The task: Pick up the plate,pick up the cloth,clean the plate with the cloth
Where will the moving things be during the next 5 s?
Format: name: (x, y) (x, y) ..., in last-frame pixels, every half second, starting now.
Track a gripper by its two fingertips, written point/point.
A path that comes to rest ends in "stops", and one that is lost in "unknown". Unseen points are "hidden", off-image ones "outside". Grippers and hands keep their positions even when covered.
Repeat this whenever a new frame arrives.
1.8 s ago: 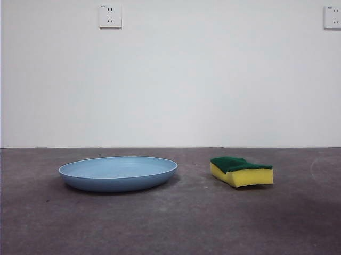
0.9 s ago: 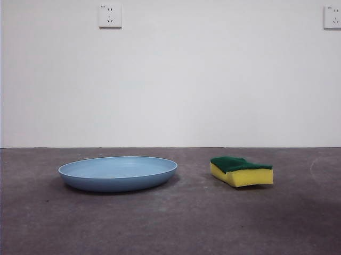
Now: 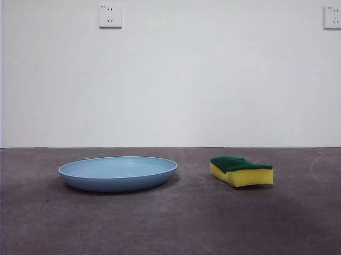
blue plate: (118, 174) (118, 174) (118, 174) (118, 174) (118, 174) (119, 174) (113, 125) (98, 80) (86, 69) (99, 99) (145, 141)
yellow and green sponge: (241, 172) (241, 172) (241, 172) (241, 172) (241, 172) (241, 172) (241, 172) (242, 172) (240, 173) (230, 147) (194, 108)
left gripper: outside outside (18, 86)/(29, 79) (28, 137)/(54, 123) (55, 164)/(81, 154) (65, 176)/(80, 172) (65, 119)/(71, 120) (50, 69)/(56, 70) (38, 56)/(43, 56) (52, 82)/(58, 83) (95, 123)/(101, 123)
right gripper: outside outside (317, 64)/(338, 77) (312, 61)/(340, 79) (312, 61)/(340, 79) (312, 61)/(340, 79) (276, 61)/(304, 75) (240, 117)/(267, 121) (230, 171)/(248, 168) (228, 145)/(234, 143) (193, 106)/(198, 104)

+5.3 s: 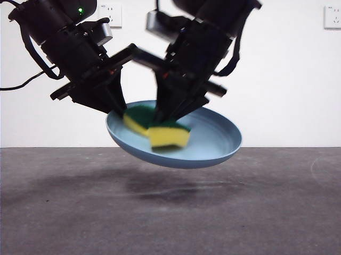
blue plate: (174, 134) (175, 135) (184, 121) (186, 124) (174, 126) (130, 151) (120, 173) stops
yellow and green sponge: (157, 127) (217, 132) (163, 109) (211, 135) (183, 100) (183, 74) (232, 65) (231, 119) (230, 171) stops
left gripper: (119, 117)/(125, 116) (120, 122)/(126, 122) (130, 113)/(135, 112) (132, 113)/(137, 112) (119, 120)/(125, 119) (85, 134)/(91, 134) (76, 158)/(88, 156) (81, 112)/(116, 103) (83, 74)/(118, 61) (81, 73)/(105, 65) (85, 69)/(88, 67)
right gripper: (153, 125)/(160, 123) (215, 133)/(221, 131) (161, 108)/(167, 106) (208, 134)/(214, 132) (183, 102)/(188, 99) (183, 71)/(189, 70) (233, 63)/(239, 62) (227, 120)/(238, 117) (215, 172)/(249, 167) (229, 108)/(250, 110) (278, 26)/(282, 27)

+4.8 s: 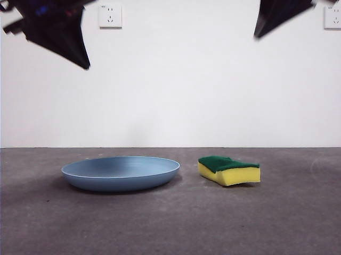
left gripper: (85, 69)/(88, 67) outside outside (1, 40)/(4, 35) outside outside outside outside outside outside outside
right gripper: (255, 37)/(258, 38) (316, 7)/(320, 10) outside outside outside outside outside outside outside outside outside

